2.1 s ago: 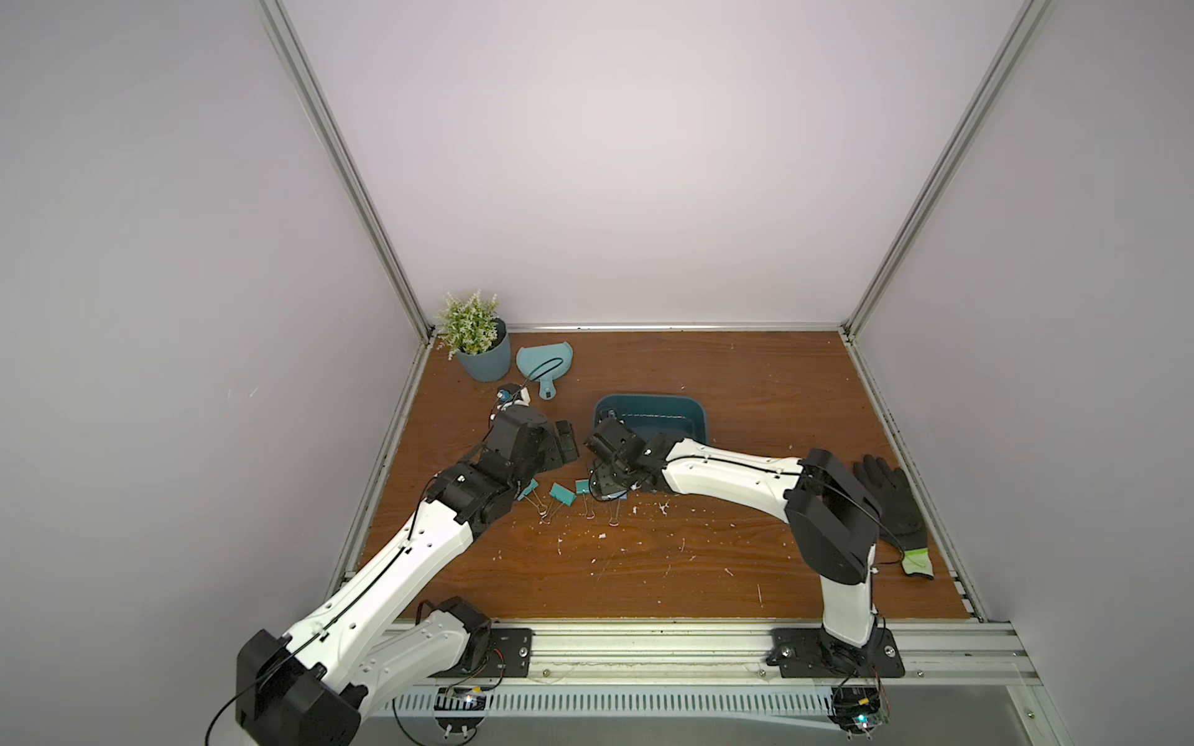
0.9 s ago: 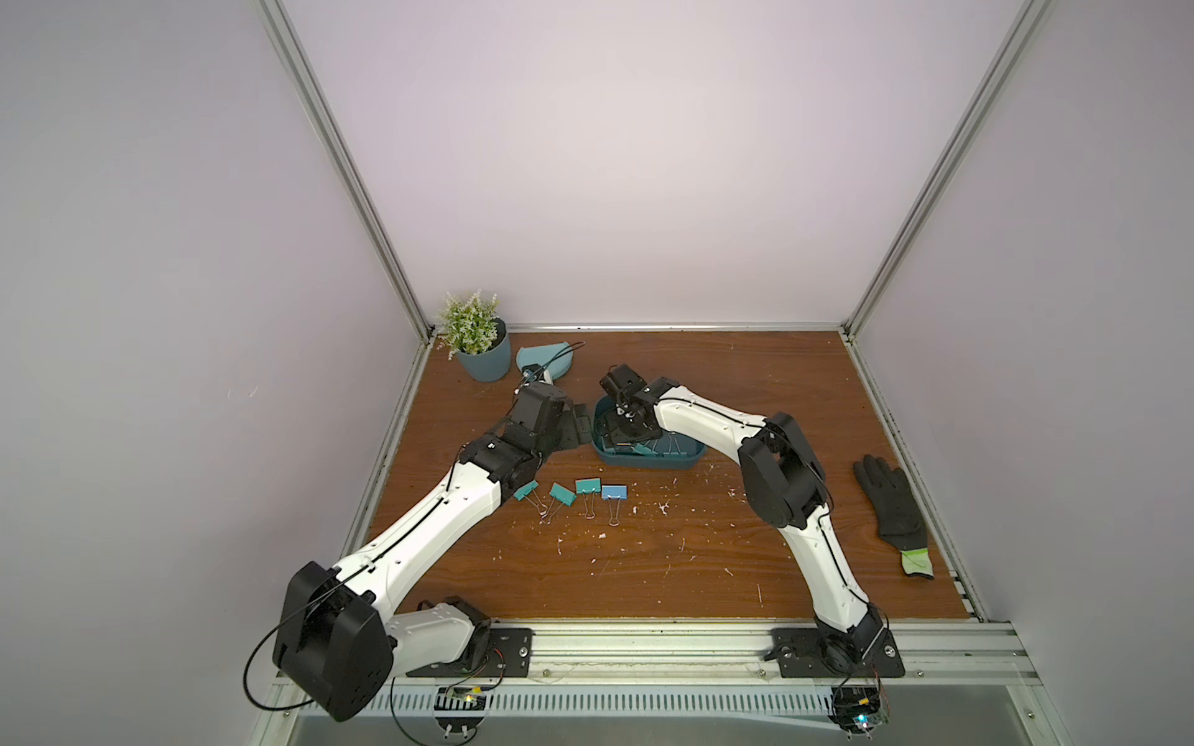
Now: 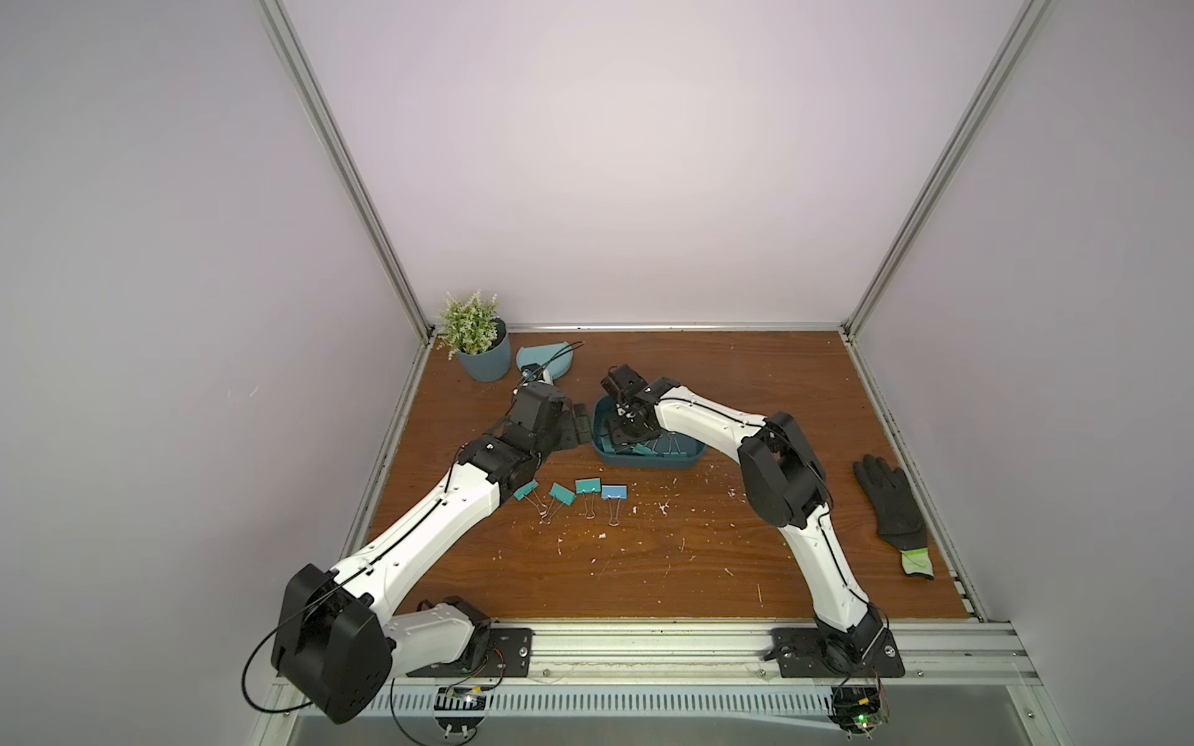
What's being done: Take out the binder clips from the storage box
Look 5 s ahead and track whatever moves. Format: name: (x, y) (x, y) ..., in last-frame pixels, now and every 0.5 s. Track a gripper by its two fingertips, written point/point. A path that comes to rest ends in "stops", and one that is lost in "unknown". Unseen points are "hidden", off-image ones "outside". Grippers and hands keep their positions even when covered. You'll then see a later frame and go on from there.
teal binder clip: (625, 440) hidden hidden hidden hidden (640, 505) stops
teal binder clip: (625, 449) (625, 449) (625, 449) hidden hidden hidden (625, 449) (625, 449) (624, 448) (632, 445) (648, 434)
teal binder clip: (608, 444) (608, 444) (608, 444) (608, 444) (608, 444) (608, 444) (608, 444) hidden (607, 445) (613, 443) (630, 431)
teal binder clip: (644, 449) hidden hidden hidden hidden hidden (644, 449) (644, 449) (643, 448) (659, 444) (666, 437)
robot's left gripper: (540, 422)/(584, 412) (540, 422)/(585, 412) (541, 419)/(585, 409) (536, 426)/(581, 417) (531, 433)/(576, 424) (547, 435)/(590, 425) (588, 426)/(628, 418) (608, 438)/(643, 432) (596, 422)/(635, 416) (576, 416)/(618, 408) (553, 405)/(598, 398)
robot's right gripper: (614, 438)/(636, 433) (622, 429)/(643, 425) (647, 460)/(670, 459) (633, 502)/(657, 501) (622, 506)/(655, 505) (628, 471)/(673, 471) (683, 423)/(728, 428) (688, 428)/(729, 431) (691, 435)/(703, 436) (700, 417)/(702, 417) (717, 453)/(719, 454)

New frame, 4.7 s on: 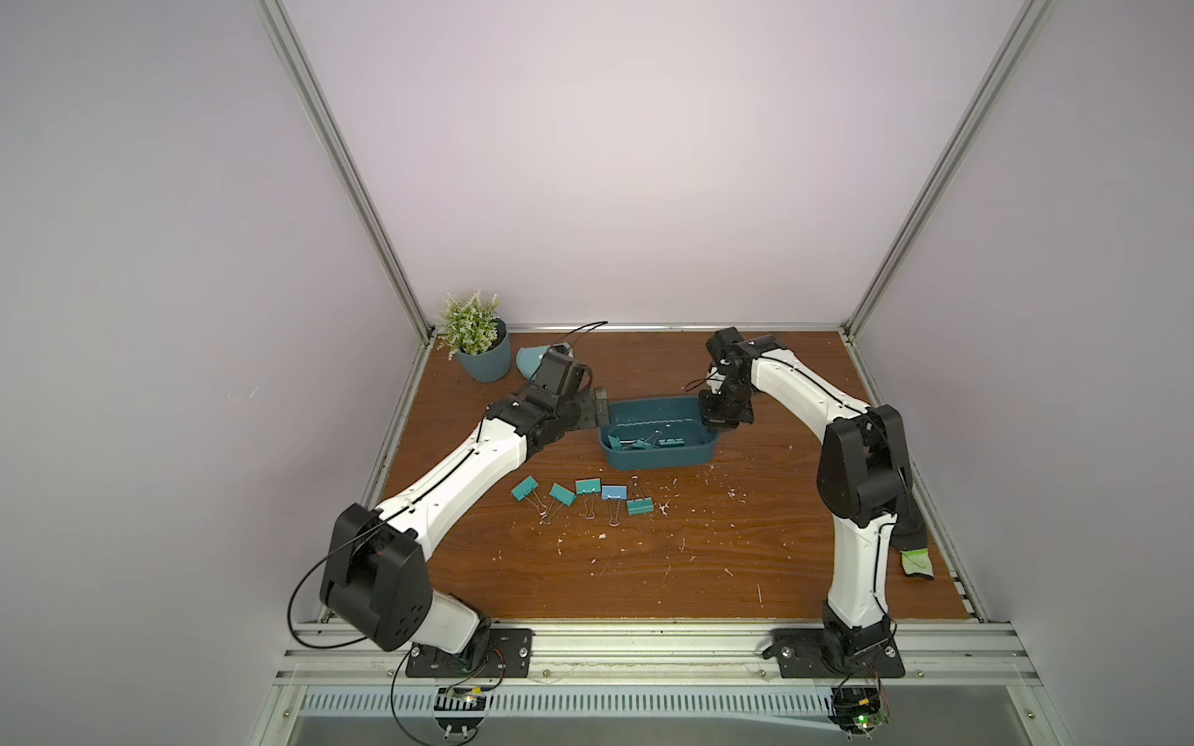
teal binder clip: (638, 444) (653, 429) (654, 425) (655, 421) (650, 420) (647, 420) (649, 421) (649, 421) hidden hidden hidden
teal binder clip: (618, 442) (636, 425) (628, 421) (625, 417) stops
robot's right gripper: (708, 431)/(710, 431) (725, 436)/(727, 436) (700, 429)/(702, 429) (690, 423)/(711, 425) (659, 397)/(689, 393) (641, 420)/(668, 414) (636, 415)/(658, 408) (636, 419)/(654, 413) (636, 420)/(646, 416) (637, 415)/(647, 411) (651, 420)/(662, 416)

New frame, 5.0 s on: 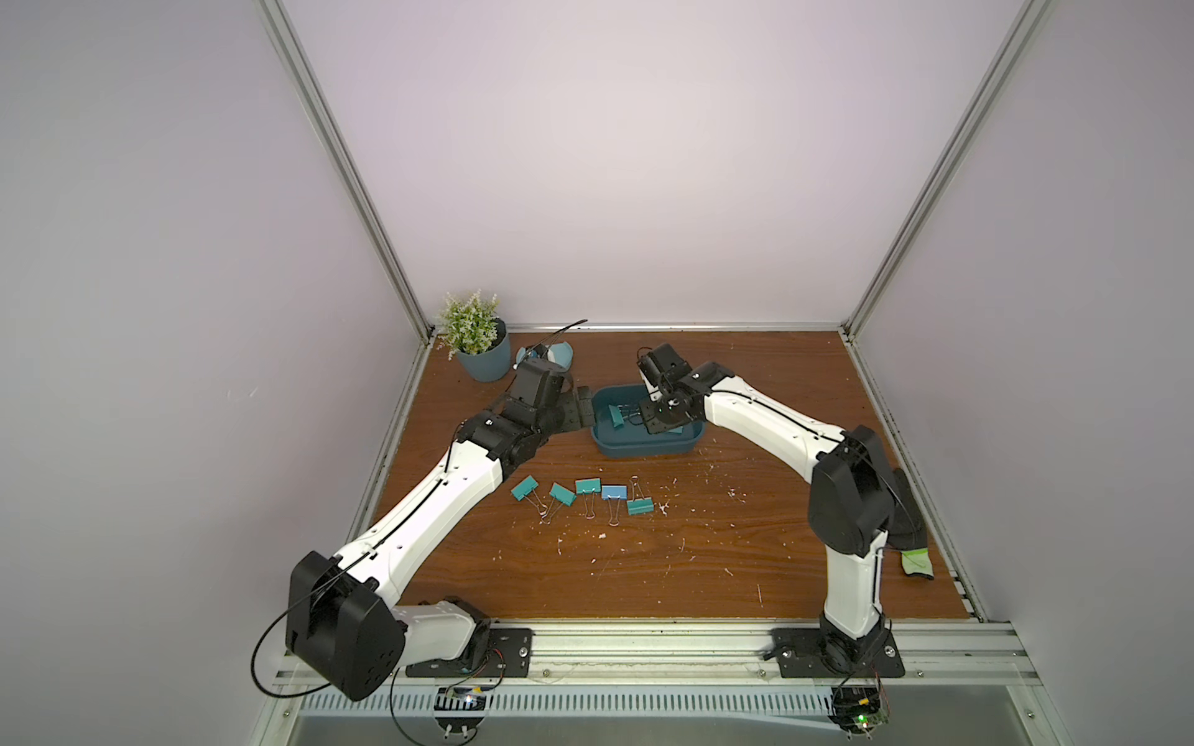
robot's left gripper: (545, 407)/(590, 398) (544, 415)/(589, 406) (541, 418)/(586, 408) (561, 421)/(599, 412) (605, 407)/(629, 402) (615, 409)/(635, 406) (610, 416)/(628, 414) (613, 413)/(627, 412) (616, 413)/(625, 411) (619, 402)/(627, 401) (657, 422)/(666, 422)
robot's right gripper: (651, 420)/(662, 416) (667, 488)/(679, 485) (653, 490)/(667, 489) (641, 465)/(680, 460) (685, 426)/(731, 428) (704, 415)/(750, 419) (708, 413)/(754, 417) (706, 415)/(751, 418) (705, 414)/(750, 418) (704, 417)/(749, 421) (732, 424)/(779, 434)

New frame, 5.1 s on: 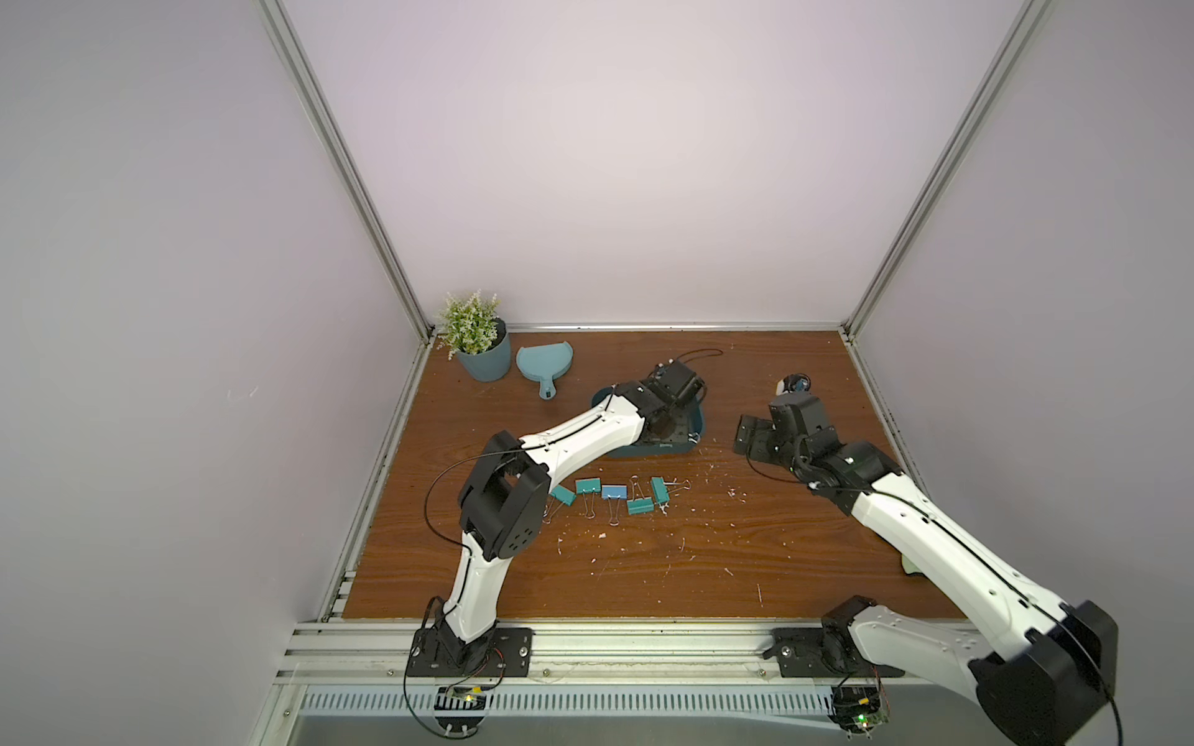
teal binder clip: hidden (670, 425) (670, 425) (670, 425) (670, 425) (670, 425) (670, 425) (671, 426) (675, 421) (690, 420) (722, 450)
robot's left gripper: (665, 431)/(674, 431) (684, 480)/(692, 481) (672, 483)/(699, 486) (605, 414)/(648, 404) (555, 411)/(596, 396) (549, 411)/(590, 396) (548, 411)/(589, 395) (546, 411)/(587, 395) (546, 414)/(587, 398) (544, 412)/(585, 396) (523, 435)/(565, 415)
robot's right gripper: (739, 427)/(787, 438) (764, 439)/(814, 454) (757, 444)/(807, 458) (712, 420)/(755, 428) (664, 409)/(678, 410) (664, 412)/(673, 412) (664, 413)/(671, 413) (664, 414)/(667, 414) (666, 413)/(666, 413) (681, 395)/(681, 395) (715, 432)/(715, 432)

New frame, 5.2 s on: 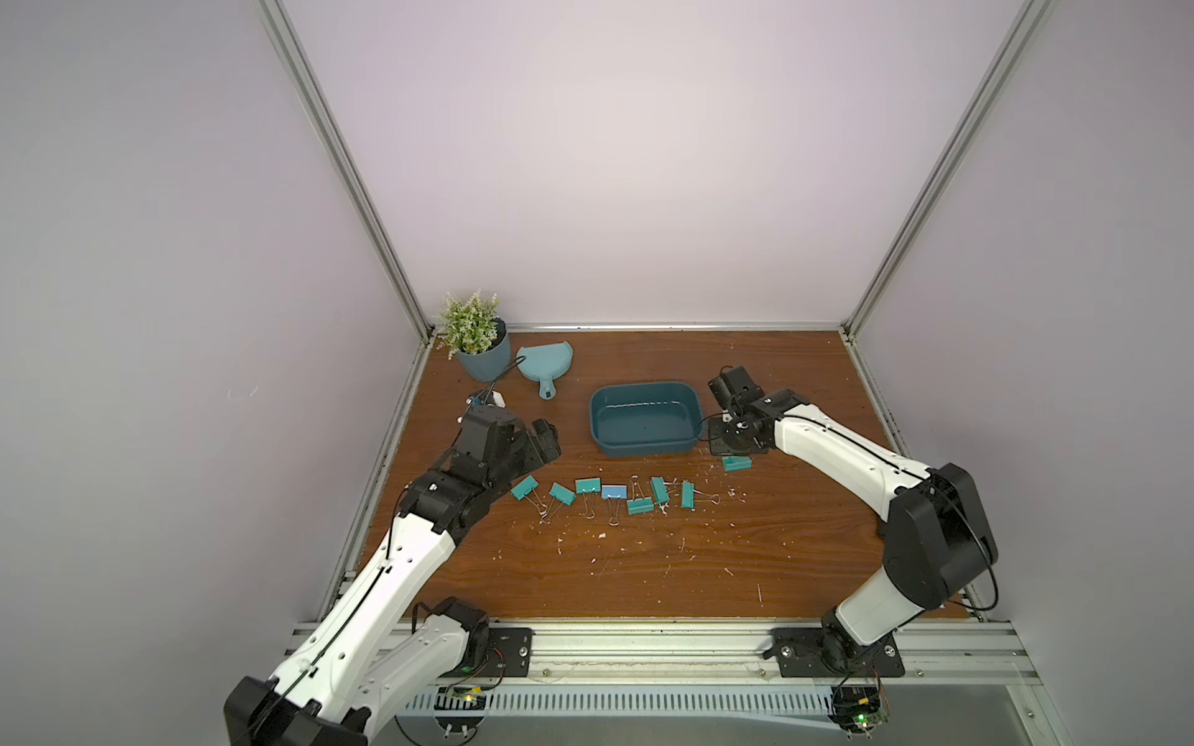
teal binder clip: (735, 463) (747, 480) (753, 497) (742, 510) stops
robot's left gripper: (513, 451)/(554, 430) (506, 468)/(545, 444) (506, 468)/(546, 445) (508, 470)/(548, 446) (513, 468)/(555, 447) (515, 455)/(557, 436) (480, 442)/(522, 418) (439, 456)/(482, 434) (452, 436)/(497, 423) (460, 439)/(506, 431) unknown
robot's right gripper: (726, 443)/(726, 443) (744, 461)/(744, 461) (744, 483)/(744, 483) (726, 494)/(728, 494) (696, 455)/(723, 455) (687, 435)/(716, 435) (704, 422)/(749, 425) (759, 423)/(807, 429) (784, 410)/(831, 420) (786, 437)/(833, 445) unknown

